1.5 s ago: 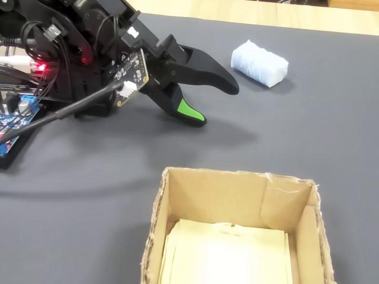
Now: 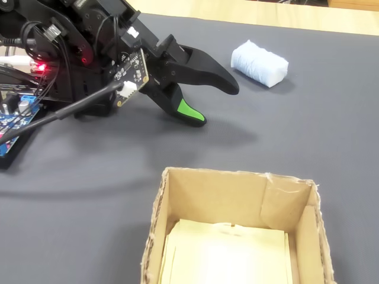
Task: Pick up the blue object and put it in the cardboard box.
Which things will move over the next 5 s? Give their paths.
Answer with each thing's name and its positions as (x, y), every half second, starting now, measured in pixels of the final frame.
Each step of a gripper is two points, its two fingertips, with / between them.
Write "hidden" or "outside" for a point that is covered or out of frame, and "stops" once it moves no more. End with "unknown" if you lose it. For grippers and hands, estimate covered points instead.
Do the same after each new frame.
light blue yarn roll: (259, 64) (259, 64) (259, 64) (259, 64) (259, 64) (261, 63) (264, 62) (266, 61) (263, 62) (251, 72) (241, 89)
black robot gripper: (205, 122)/(237, 92) (205, 122)/(237, 92) (205, 122)/(237, 92) (206, 118)/(238, 85) (211, 95)/(238, 57) (223, 72)/(245, 33) (239, 75)/(264, 45) (247, 76)/(271, 50) (248, 77)/(270, 51) (241, 87)/(266, 59) (229, 101)/(255, 82)

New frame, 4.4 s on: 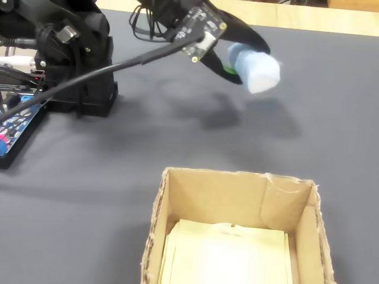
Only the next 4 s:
light blue yarn roll: (253, 67) (242, 92) (236, 78) (235, 170) (261, 264) (229, 243) (232, 247) stops
black robot gripper: (243, 82)/(268, 53) (232, 104)/(258, 85) (218, 92)/(246, 73) (228, 177)/(245, 172) (230, 192)/(248, 177) (272, 149)/(303, 118) (287, 76)/(319, 27) (237, 95)/(268, 54) (207, 117)/(239, 86)

